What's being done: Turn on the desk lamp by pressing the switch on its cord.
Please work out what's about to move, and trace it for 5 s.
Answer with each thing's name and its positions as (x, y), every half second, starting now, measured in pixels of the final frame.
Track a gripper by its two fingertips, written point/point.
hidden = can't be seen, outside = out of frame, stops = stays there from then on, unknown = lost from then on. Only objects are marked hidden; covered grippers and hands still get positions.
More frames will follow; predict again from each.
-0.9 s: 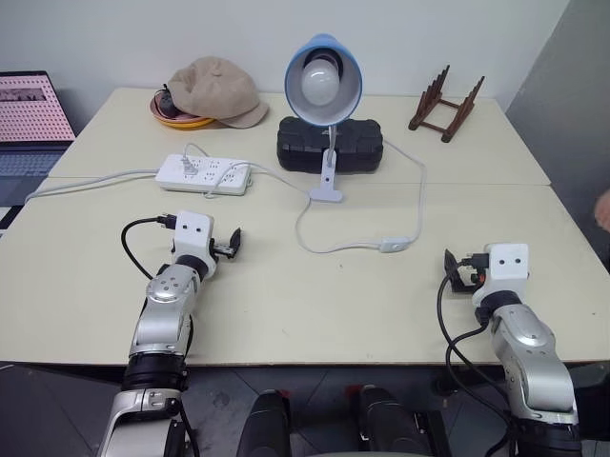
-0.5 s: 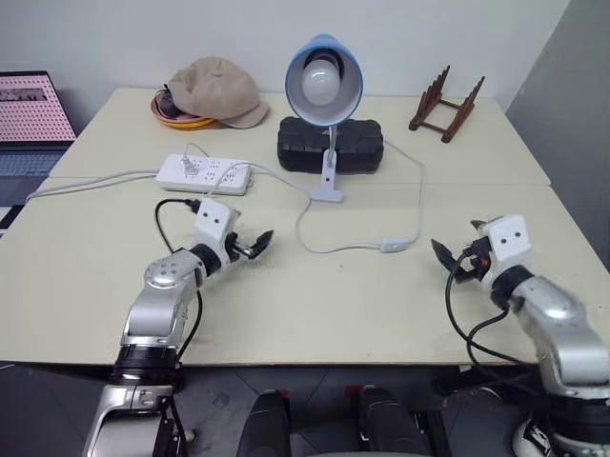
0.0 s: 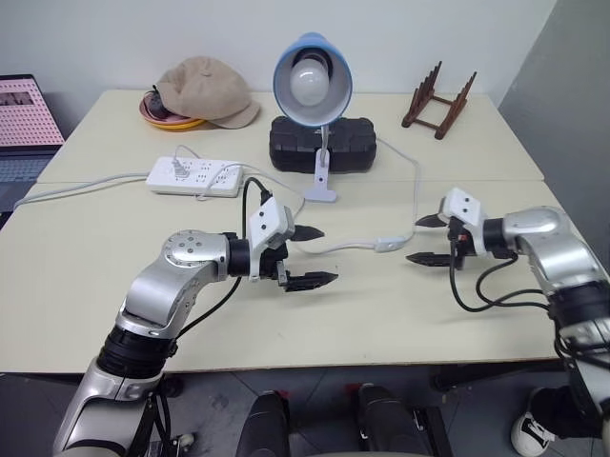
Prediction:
white inline cord switch: (391, 245) (391, 245) (387, 242) (369, 223) (359, 241) (358, 246) (357, 246) (357, 246) (356, 246) (360, 249) (364, 254)
left gripper: (338, 275)/(324, 233) (342, 271)/(327, 230) (343, 271)/(326, 230) (342, 268)/(324, 241) (357, 251)/(348, 244) (360, 248)/(355, 245) (360, 249)/(355, 247) (360, 250)/(355, 248) (362, 250)/(357, 248) stops
right gripper: (406, 257)/(415, 223) (397, 255)/(402, 231) (393, 251)/(396, 238) (374, 239)/(380, 229) (364, 260)/(372, 249) (364, 266)/(371, 254) (363, 266)/(371, 253) (362, 266)/(370, 252) (361, 266)/(370, 252) (366, 271)/(374, 255) (369, 276)/(378, 260)

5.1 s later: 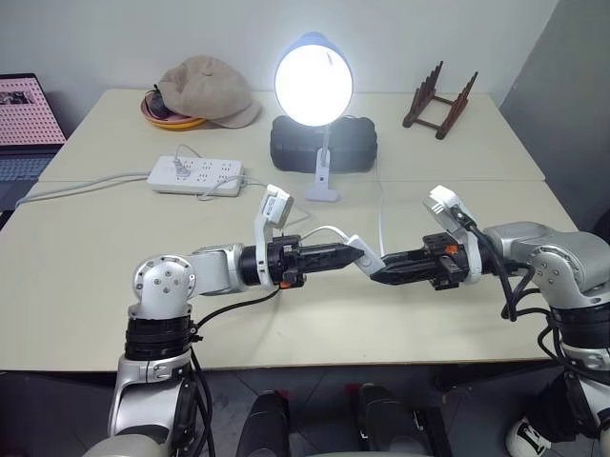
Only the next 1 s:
white inline cord switch: (365, 255) (367, 250) (368, 243)
left gripper: (364, 253)/(359, 250) (337, 255)/(326, 236) (309, 267)/(290, 227)
right gripper: (370, 277)/(378, 261) (370, 266)/(376, 250) (369, 252)/(373, 236)

